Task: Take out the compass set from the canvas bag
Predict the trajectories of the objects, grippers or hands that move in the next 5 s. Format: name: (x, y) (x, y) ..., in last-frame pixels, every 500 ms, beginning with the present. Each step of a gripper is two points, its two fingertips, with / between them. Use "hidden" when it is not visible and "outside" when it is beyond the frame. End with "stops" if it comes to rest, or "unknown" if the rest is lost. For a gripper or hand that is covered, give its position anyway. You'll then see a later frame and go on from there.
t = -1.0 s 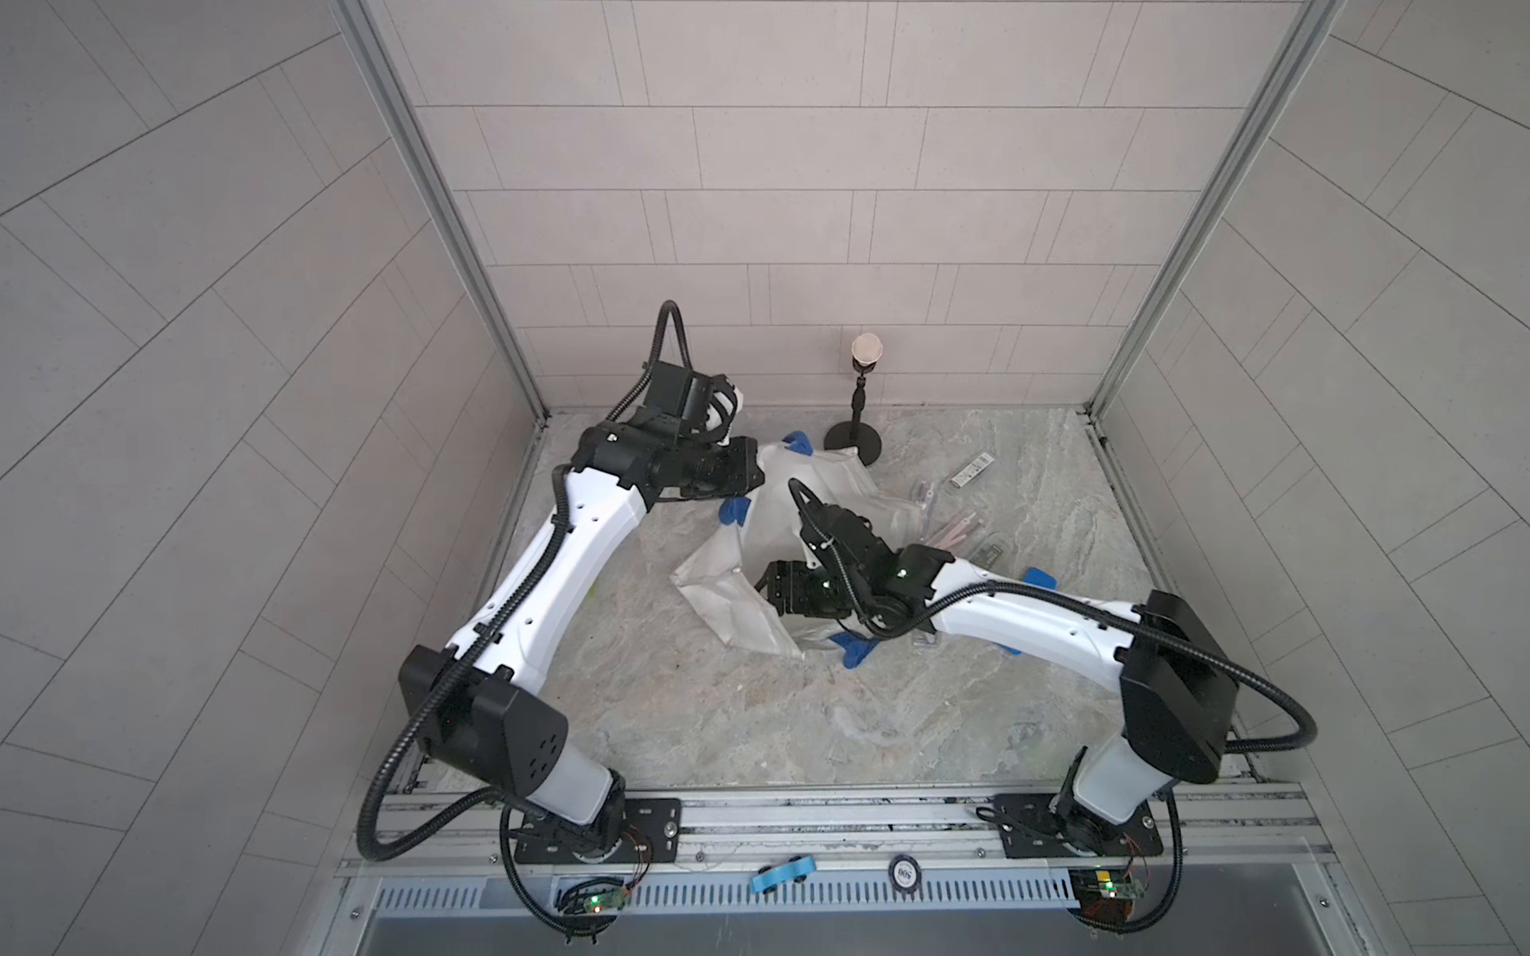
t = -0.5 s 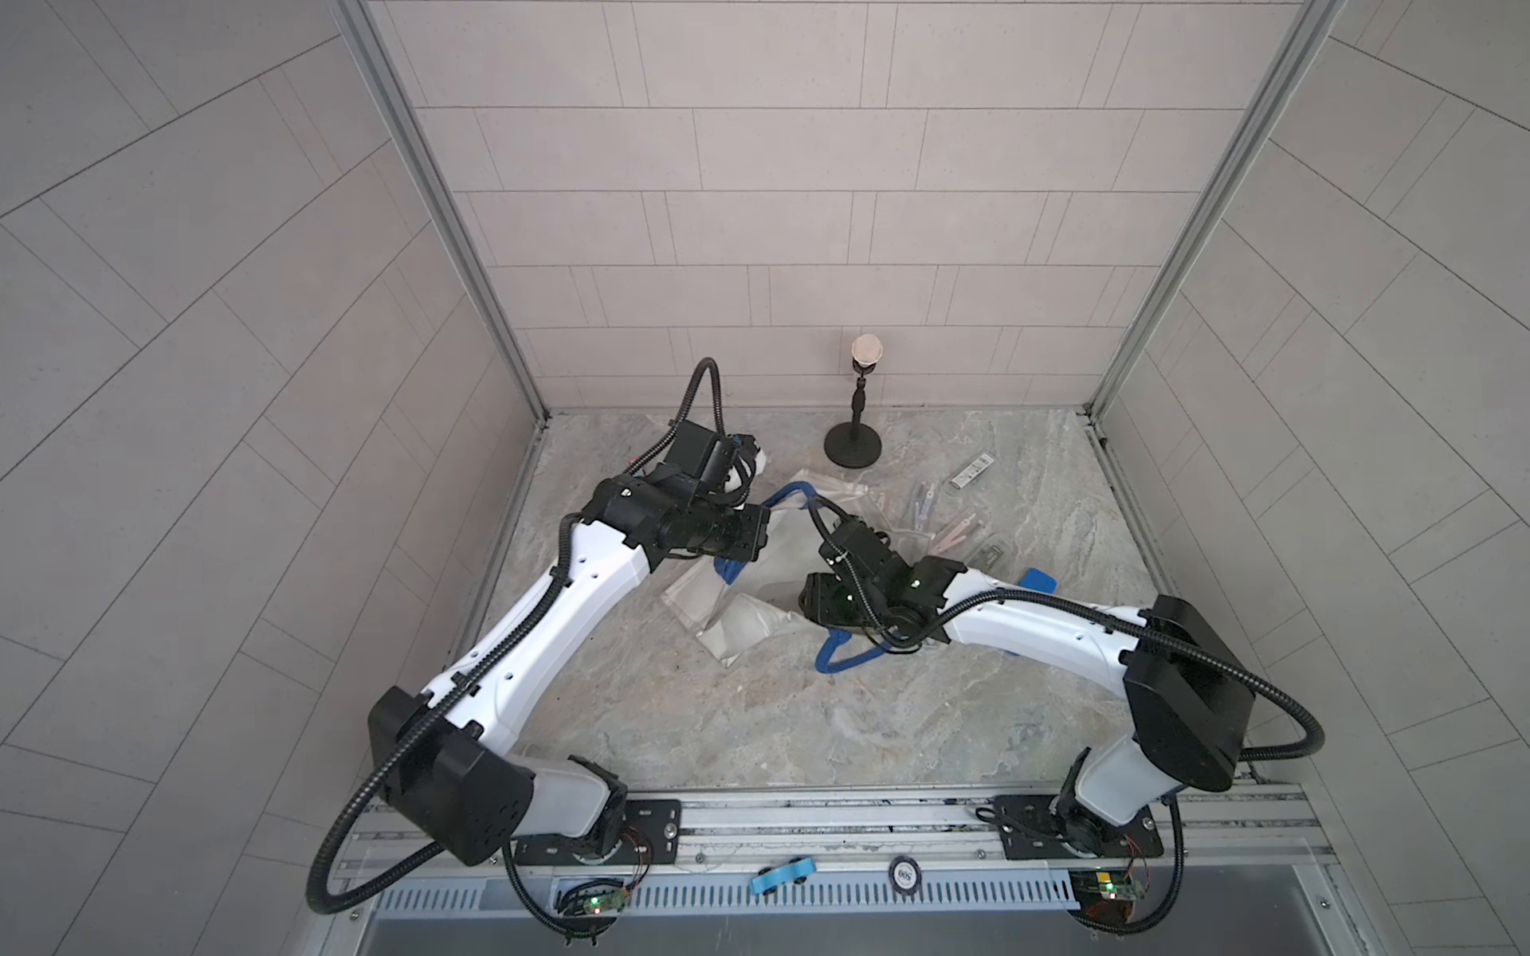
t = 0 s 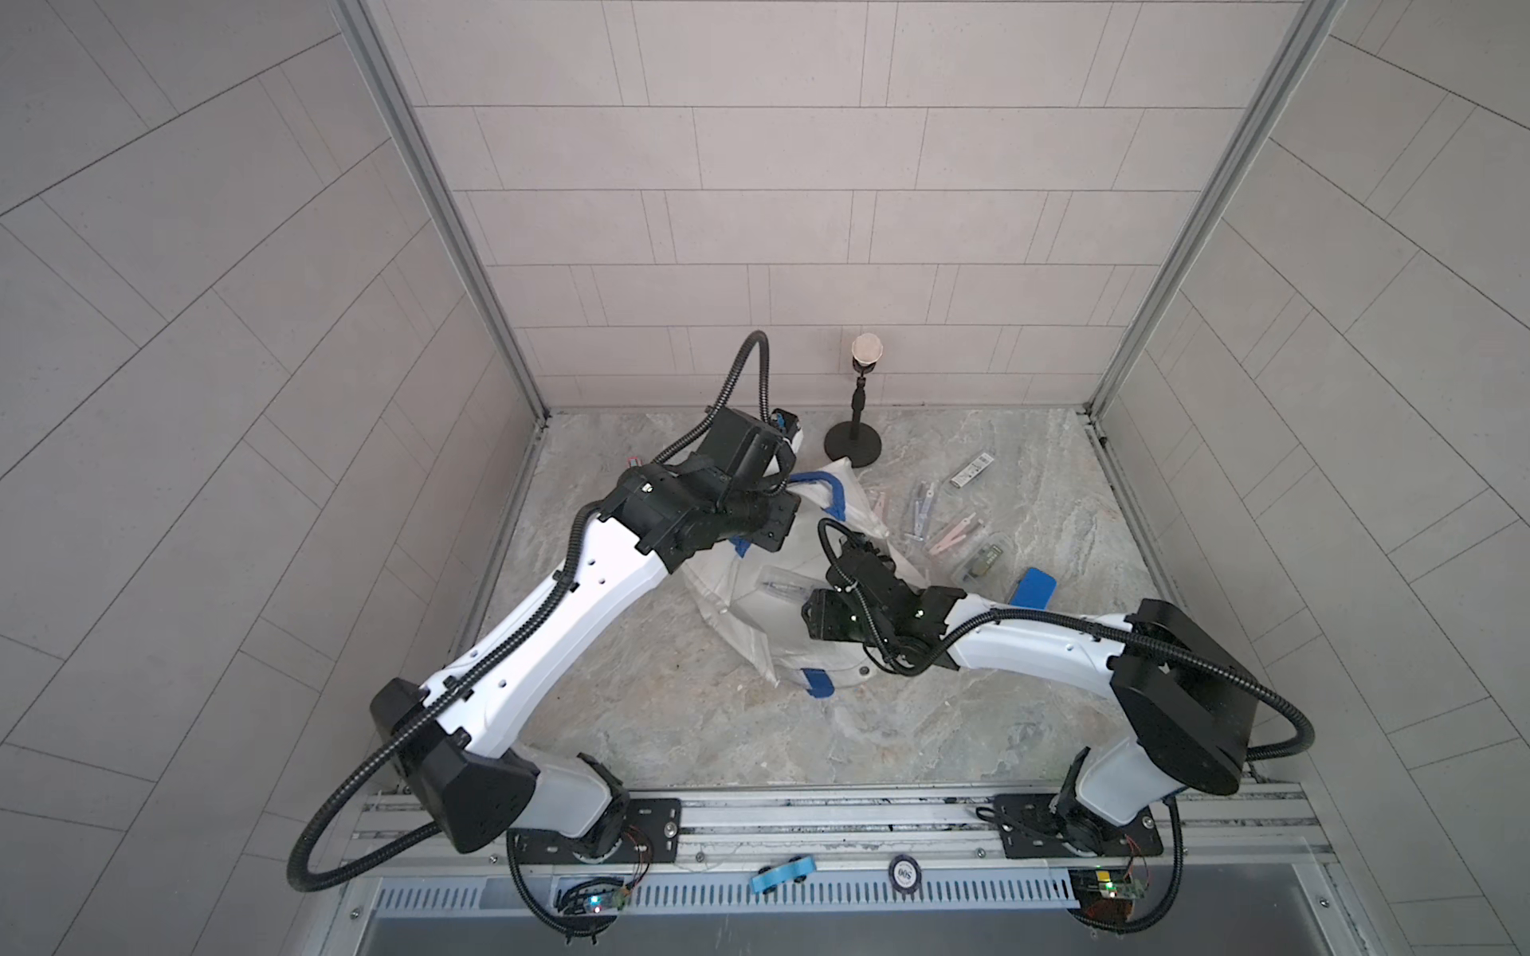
white canvas bag with blue handles: (787, 581) (767, 589) (755, 587) (742, 582) (744, 585) (738, 582) (728, 578) (725, 578) (726, 582) stops
left gripper: (791, 497)/(791, 507) (791, 521)/(789, 531) (788, 520)/(785, 530) (781, 513)/(778, 522) (781, 536)/(779, 546) (785, 541)/(783, 550) (790, 539)/(787, 548) (787, 544)/(785, 554) (780, 555)/(778, 565) (779, 562)/(776, 572) (800, 551)/(797, 561)
right gripper: (801, 607)/(808, 631) (769, 609)/(776, 635) (743, 608)/(754, 634) (746, 596)/(760, 624) (754, 577)/(763, 604) (753, 573)/(757, 597) (750, 572)/(751, 594) (745, 575)/(745, 596) (739, 581)/(739, 601) (736, 584)/(736, 603) (748, 578)/(745, 594)

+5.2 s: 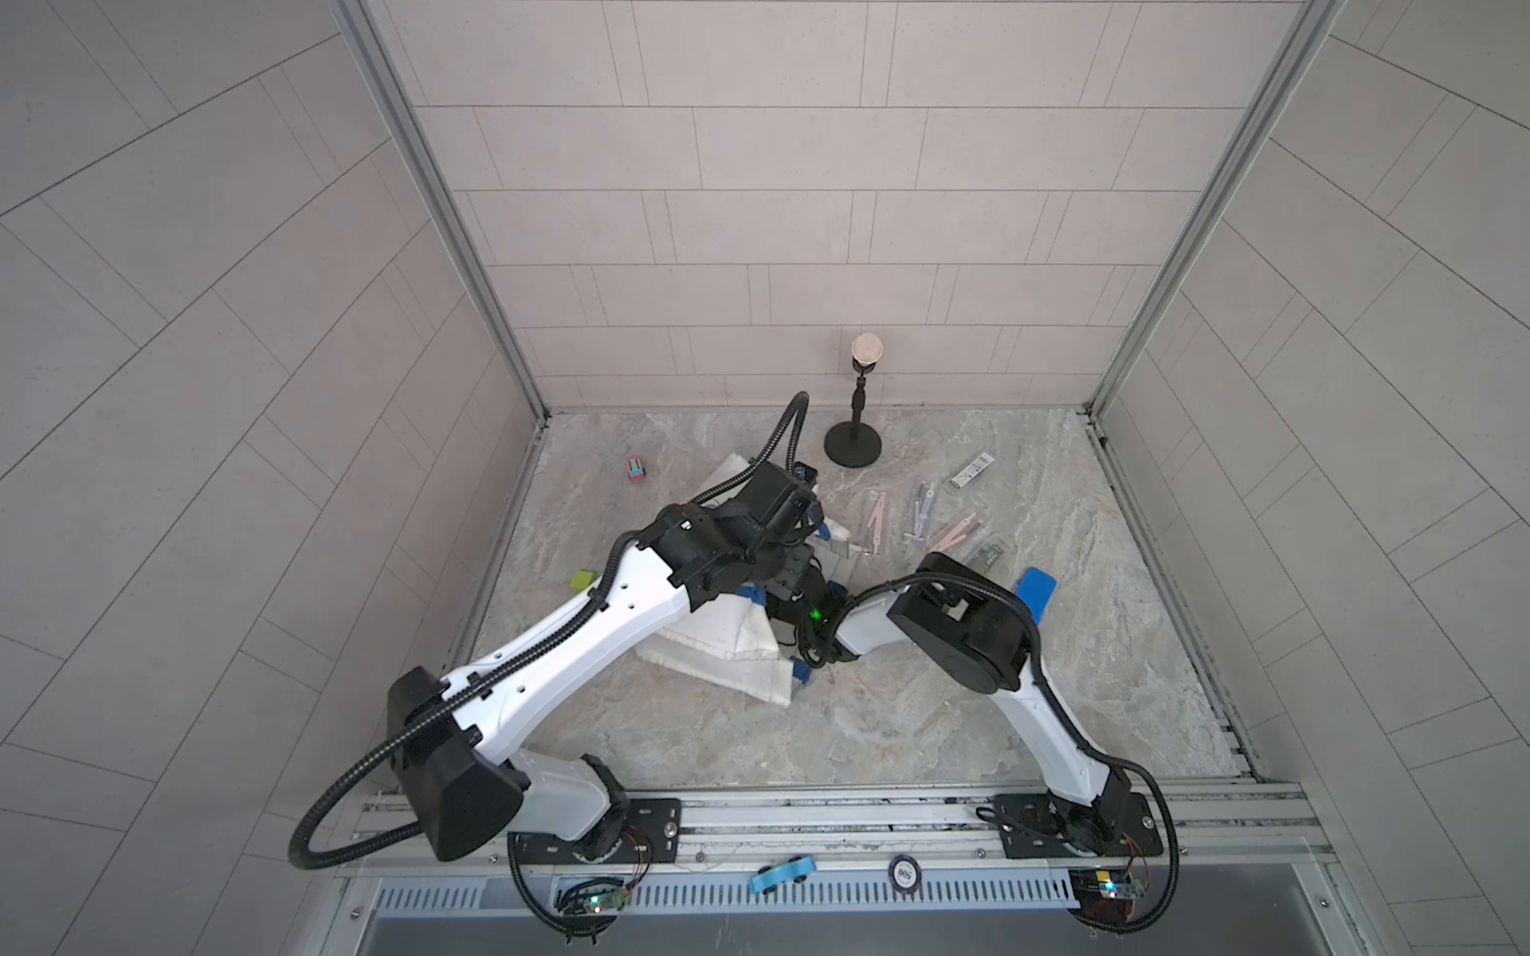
white canvas bag with blue handles: (741, 583) (756, 588) (756, 588) (760, 566) (734, 522) (726, 499) (719, 498) (707, 503) stops
compass set in clear case: hidden hidden (734, 590) (760, 569) (846, 543) (888, 586) (883, 619) stops
left gripper: (808, 547)/(806, 557) (791, 523)/(789, 533) (765, 526)/(763, 535) (748, 507)/(746, 516) (709, 474)/(708, 484) (697, 458)/(695, 467) (679, 474)/(675, 484) (642, 467)/(654, 497) (604, 480)/(630, 527) (590, 537)/(616, 566) (619, 567)/(641, 565)
right gripper: (753, 576)/(748, 590) (741, 571)/(736, 583) (736, 557)/(734, 566) (760, 526)/(760, 533) (844, 498)/(844, 505) (880, 560)/(888, 566) (870, 607)/(888, 610) (852, 597)/(877, 596) (920, 547)/(944, 553) (997, 528)/(1017, 534) (991, 558)/(1012, 555)

